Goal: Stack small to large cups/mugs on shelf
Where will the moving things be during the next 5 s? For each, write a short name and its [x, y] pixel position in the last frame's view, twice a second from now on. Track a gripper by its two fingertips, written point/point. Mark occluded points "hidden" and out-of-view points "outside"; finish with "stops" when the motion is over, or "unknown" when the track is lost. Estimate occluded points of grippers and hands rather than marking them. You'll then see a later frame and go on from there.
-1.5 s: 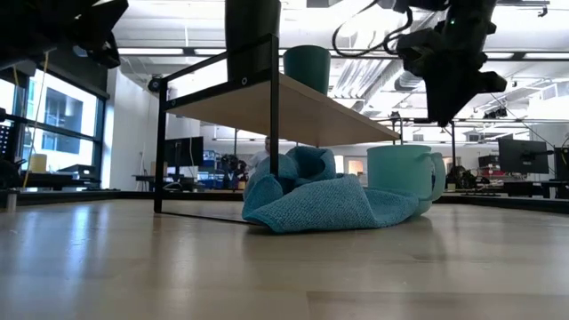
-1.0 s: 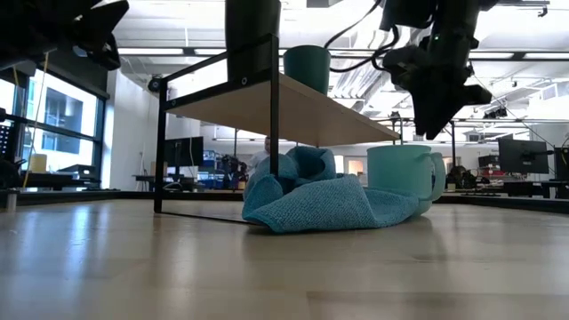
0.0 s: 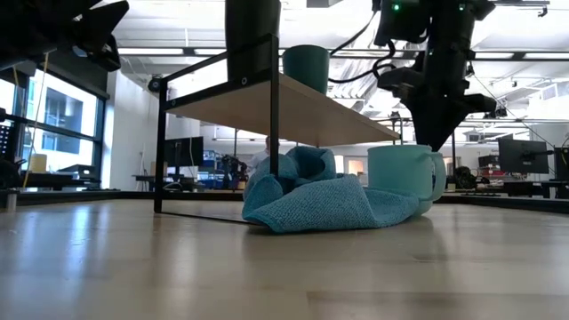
mint green mug with handle: [405, 180] [406, 180] [407, 180] [410, 180] [418, 180] [430, 180] [441, 180] [444, 180] [447, 180] [457, 172] [469, 143]
robot's right gripper: [421, 151]/[430, 153] [422, 152]/[431, 154] [422, 152]/[432, 154] [428, 153]/[438, 154] [435, 154]/[446, 155] [449, 155]/[459, 155] [458, 155]/[468, 155] [460, 167]/[471, 167] [459, 166]/[464, 166] [470, 160]/[470, 160] [481, 136]/[481, 136]

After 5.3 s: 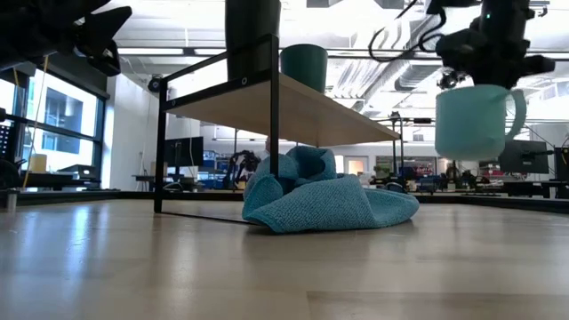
mint green mug with handle: [477, 123] [447, 84] [416, 67] [396, 83] [377, 93] [363, 90] [355, 88] [349, 88] [346, 90] stops
robot's right gripper: [484, 116]/[484, 116] [460, 79]/[460, 79] [424, 62]/[424, 62] [399, 79]/[399, 79] [377, 91]/[377, 91] [366, 88]/[366, 88] [357, 86]/[357, 86] [345, 86]/[345, 86] [342, 91]/[342, 91] stops

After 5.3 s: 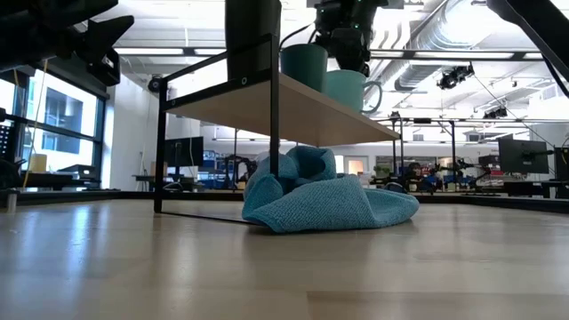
robot's right gripper: [345, 95]/[345, 95] [344, 95]/[344, 95] [343, 99]/[343, 99] [344, 99]/[344, 99] [344, 99]/[344, 99] [344, 101]/[344, 101] [344, 101]/[344, 102] [343, 101]/[345, 103] [342, 99]/[343, 102] [336, 87]/[337, 90] [345, 59]/[346, 62]

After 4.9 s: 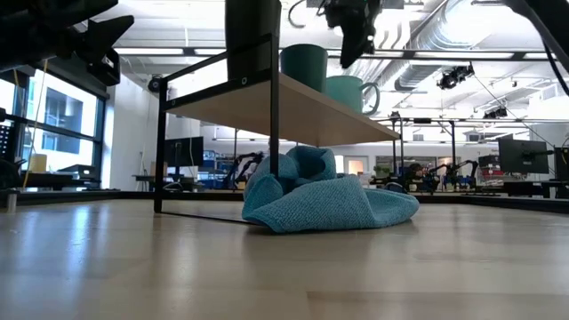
robot's left gripper: [136, 12]/outside [136, 12]/outside [136, 10]/outside [134, 4]/outside [133, 4]/outside outside outside outside stops
robot's right gripper: [342, 67]/[344, 70] [352, 22]/[352, 25] outside outside outside outside outside [442, 7]/[443, 14] [444, 29]/[443, 36] [442, 37]/[439, 44] [455, 22]/[449, 31]

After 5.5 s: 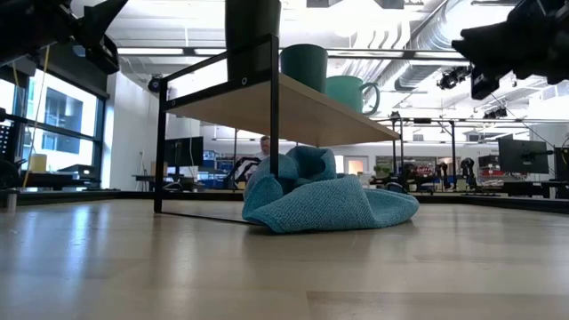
robot's left gripper: outside outside outside [137, 30]/[123, 18] [143, 54]/[132, 45] [146, 58]/[136, 51] stops
robot's right gripper: [461, 34]/[454, 42] [452, 71]/[446, 78] [450, 84]/[444, 89] stops

